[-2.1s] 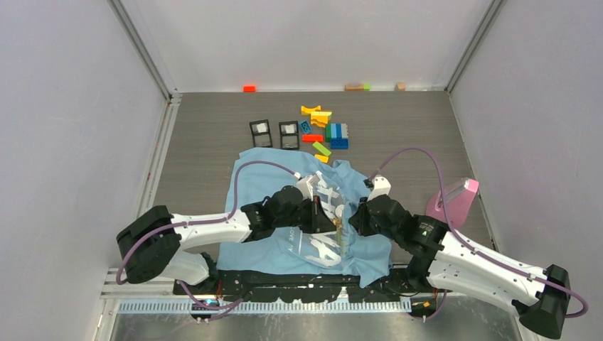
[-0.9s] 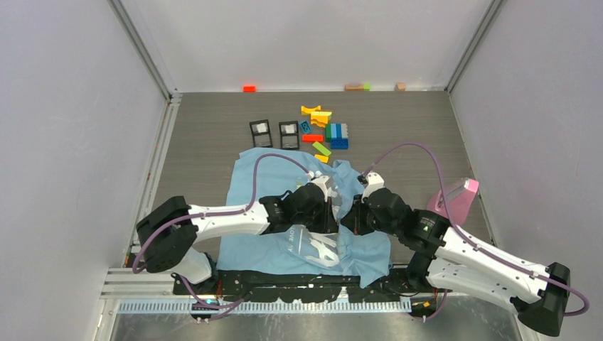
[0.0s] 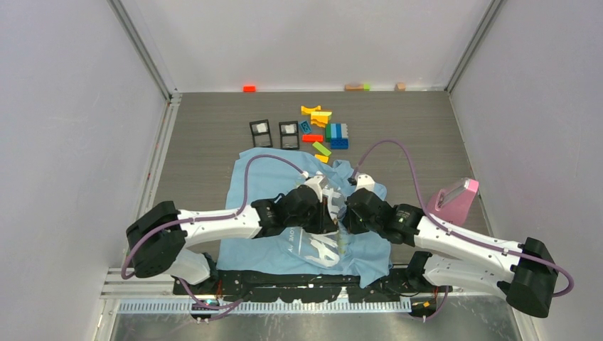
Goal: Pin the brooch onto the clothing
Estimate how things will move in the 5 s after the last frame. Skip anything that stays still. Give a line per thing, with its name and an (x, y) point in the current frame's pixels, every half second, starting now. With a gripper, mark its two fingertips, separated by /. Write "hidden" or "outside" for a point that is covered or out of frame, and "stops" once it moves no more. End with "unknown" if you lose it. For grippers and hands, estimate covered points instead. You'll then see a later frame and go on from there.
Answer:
robot's left gripper: (335, 228)/(336, 228) (338, 229)/(339, 229) (339, 226)/(340, 227) (331, 217)/(332, 217) (328, 217)/(328, 217) (328, 223)/(328, 223) (326, 221)/(326, 222) (326, 225)/(327, 226) stops
robot's right gripper: (344, 222)/(344, 222) (346, 222)/(346, 222) (347, 224)/(347, 224) (350, 218)/(350, 218) (354, 217)/(357, 216) (349, 221)/(366, 215) (344, 227)/(361, 220) (334, 229)/(348, 222) (332, 229)/(343, 223) (331, 230)/(340, 225) (333, 224)/(341, 221)

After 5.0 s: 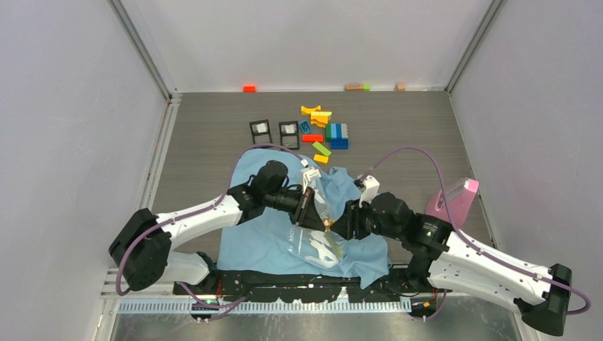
blue printed T-shirt: (301, 220) (301, 220) (300, 220) (299, 219) (300, 212) (311, 203) stops
gold leaf-shaped brooch: (328, 223) (330, 234) (322, 240) (316, 239) (327, 222) (350, 201) (355, 200) (355, 200) (356, 200) (357, 202) (352, 203)
robot's left gripper: (325, 228)/(325, 229) (321, 223)/(328, 231) (285, 183)/(305, 185) (258, 183)/(279, 175) (246, 174)/(264, 161) (244, 169)/(261, 156) (246, 174)/(270, 166) (249, 186)/(270, 176) (241, 188)/(259, 175) (234, 193)/(253, 179) (281, 198)/(305, 204)
robot's right gripper: (332, 226)/(340, 223) (336, 219)/(353, 214) (351, 186)/(376, 189) (361, 196)/(377, 201) (383, 168)/(383, 168) (386, 141)/(395, 146) (392, 151)/(408, 160) (379, 197)/(384, 200) (393, 202)/(393, 202) (398, 201)/(402, 204) (373, 178)/(390, 185)

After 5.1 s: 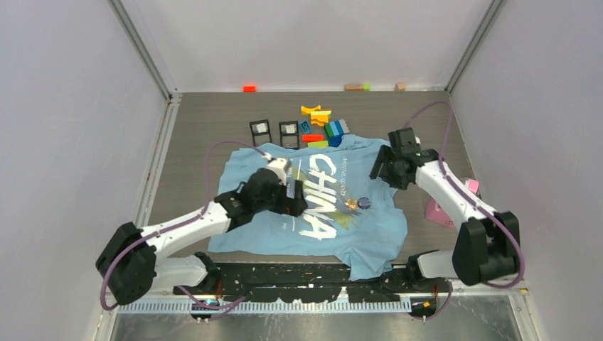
pink wedge-shaped case: (453, 203) (453, 203) (453, 203) (453, 203) (453, 203) (453, 203) (453, 203) (453, 203) (455, 203) (460, 206) (464, 208)
robot's left gripper: (283, 199)/(307, 205) (328, 234)/(346, 253) (343, 248)/(347, 254) (346, 261)/(346, 261) (334, 249)/(347, 274) (281, 192)/(306, 203) (216, 205)/(242, 197) (220, 207)/(239, 199) (224, 199)/(224, 199) (220, 201)/(220, 200) (214, 209)/(225, 197)
robot's right gripper: (372, 178)/(390, 185) (352, 172)/(367, 174) (357, 169)/(359, 169) (358, 167)/(358, 167) (351, 163)/(365, 165) (374, 187)/(395, 194) (383, 214)/(402, 225) (385, 219)/(395, 227) (392, 221)/(392, 221) (401, 223)/(401, 223) (402, 221)/(402, 221)

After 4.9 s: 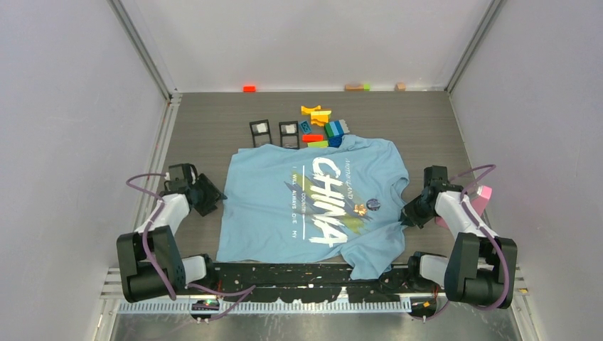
robot's left gripper: (216, 207)/(225, 197) (219, 220)/(232, 208) (223, 214)/(223, 213) (211, 214)/(212, 213) (201, 209)/(220, 193) (280, 169)/(303, 166) (343, 164)/(361, 164) (344, 152)/(362, 149) (347, 149)/(365, 147) (332, 150)/(351, 151) (332, 176)/(350, 177)
robot's right gripper: (402, 222)/(402, 222) (401, 220)/(401, 220) (405, 221)/(405, 221) (406, 221)/(406, 221) (395, 205)/(411, 223) (365, 203)/(385, 214) (358, 233)/(366, 237) (364, 251)/(364, 251) (362, 251)/(366, 254) (359, 216)/(375, 224) (371, 208)/(383, 214)

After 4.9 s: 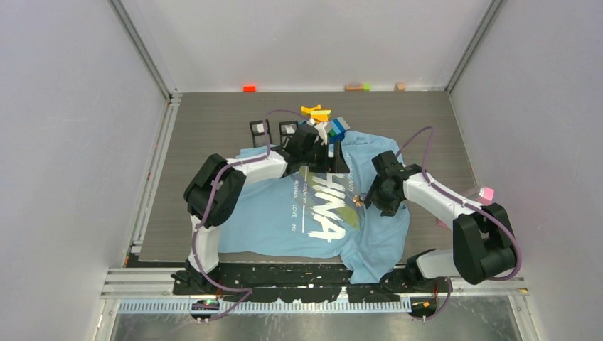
gold leaf-shaped brooch: (358, 200) (357, 201) (357, 202) (358, 203) (358, 204) (360, 204) (362, 204) (363, 205) (366, 206) (369, 206) hidden
robot's left gripper: (331, 169)/(349, 170) (326, 190)/(345, 191) (319, 191)/(339, 192) (317, 194)/(338, 195) (346, 196)/(361, 197) (348, 205)/(359, 204) (352, 205)/(361, 205) (354, 205)/(363, 204) (363, 203)/(371, 203) (374, 203)/(383, 204) (366, 202)/(383, 206)
robot's right gripper: (369, 207)/(381, 214) (378, 210)/(389, 217) (385, 208)/(396, 216) (390, 206)/(402, 216) (391, 204)/(404, 214) (391, 204)/(404, 213) (391, 204)/(404, 213) (391, 204)/(404, 213) (391, 204)/(404, 214) (398, 202)/(413, 213) (408, 191)/(426, 205)

